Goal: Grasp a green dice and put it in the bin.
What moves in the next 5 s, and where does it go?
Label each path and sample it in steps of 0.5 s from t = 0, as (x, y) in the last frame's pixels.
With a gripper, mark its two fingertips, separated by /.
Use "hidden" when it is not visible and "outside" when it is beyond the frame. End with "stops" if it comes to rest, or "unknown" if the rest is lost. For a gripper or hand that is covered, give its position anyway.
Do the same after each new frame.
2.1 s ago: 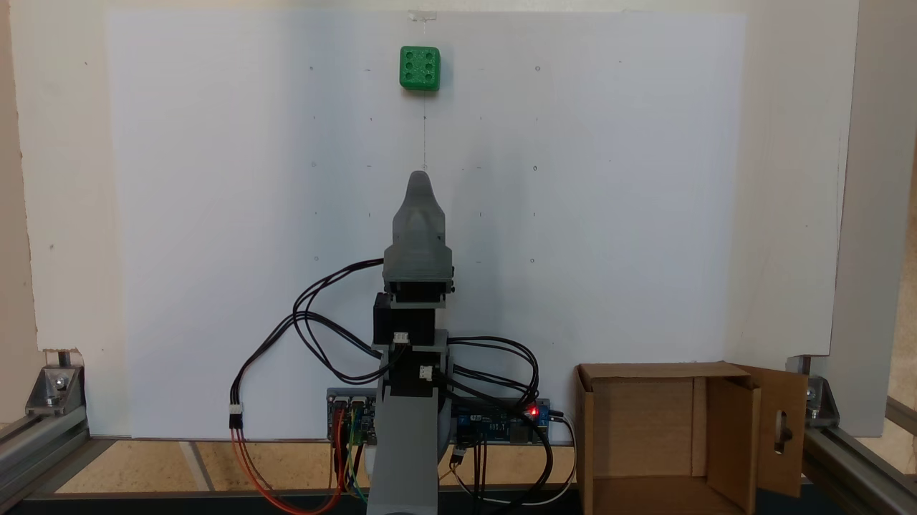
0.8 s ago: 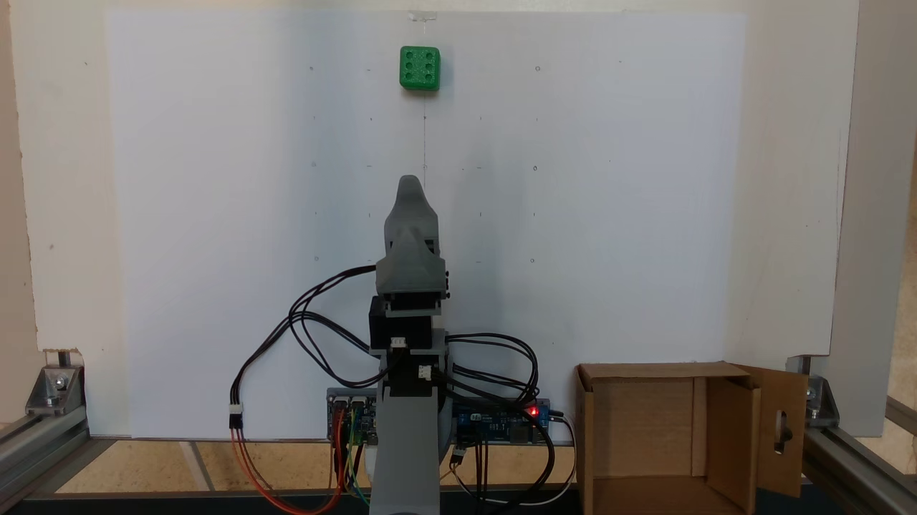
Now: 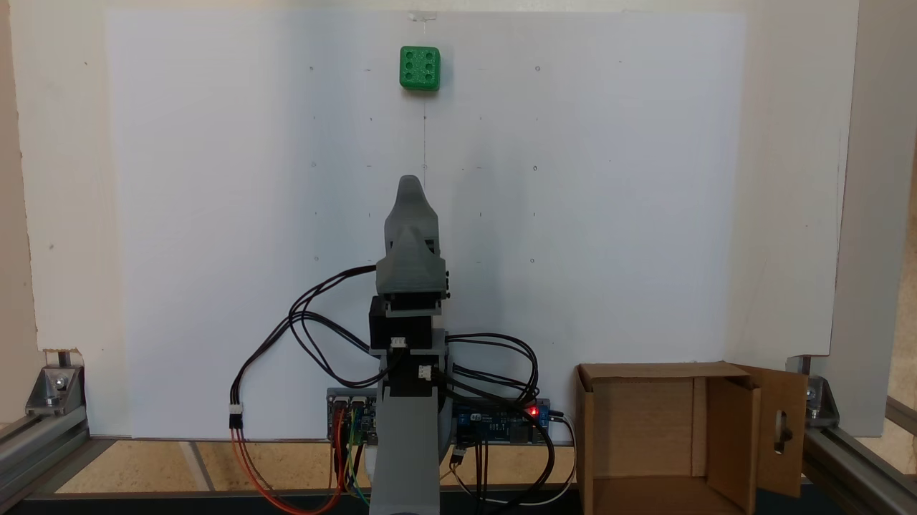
gripper: (406, 240)/(407, 206) (405, 240)/(406, 206) (413, 160)/(414, 159) (406, 118)/(408, 150) (421, 96)/(418, 161) (420, 39)/(413, 111) (413, 32)/(409, 99) (414, 29)/(410, 94) (415, 18)/(411, 82) (418, 14)/(413, 79) (425, 18)/(420, 80)

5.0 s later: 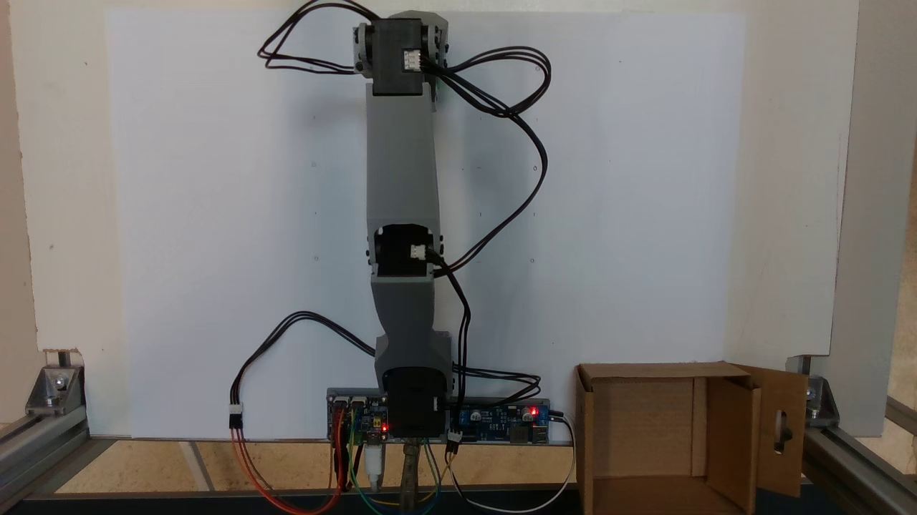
green dice: hidden hidden hidden hidden hidden hidden hidden (633, 320) (672, 445) (642, 425) (682, 454)
gripper: (425, 18)/(420, 80) (428, 23)/(422, 83) (432, 25)/(425, 84) (431, 40)/(425, 83) (428, 52)/(424, 81) (397, 65)/(395, 98) (468, 119)/(458, 151) (724, 341)/(689, 352) (713, 466)/(679, 468) (697, 443)/(653, 447) (786, 383)/(707, 380)

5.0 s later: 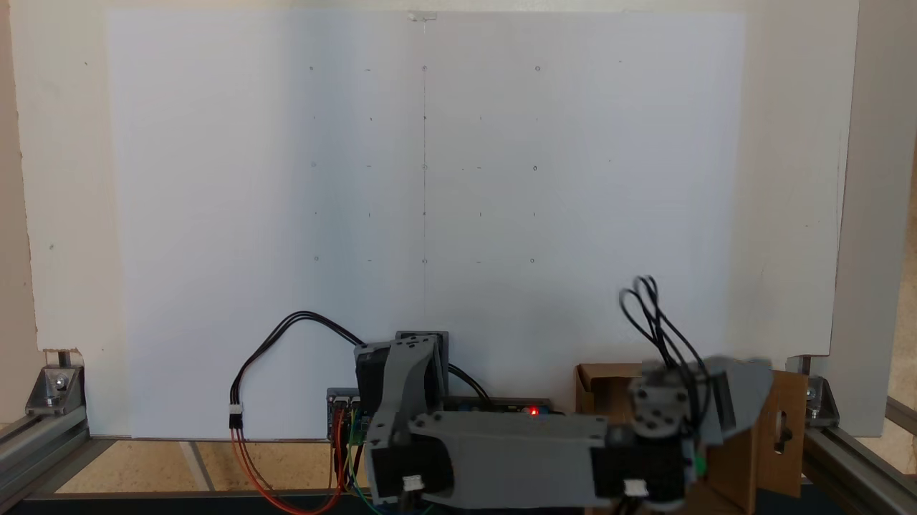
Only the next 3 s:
gripper: (786, 383)/(707, 380) (543, 136)/(507, 182) (402, 121)/(398, 156) (423, 123)/(417, 143) (425, 167)/(419, 169) (423, 211)/(417, 194) (421, 211)/(416, 194)

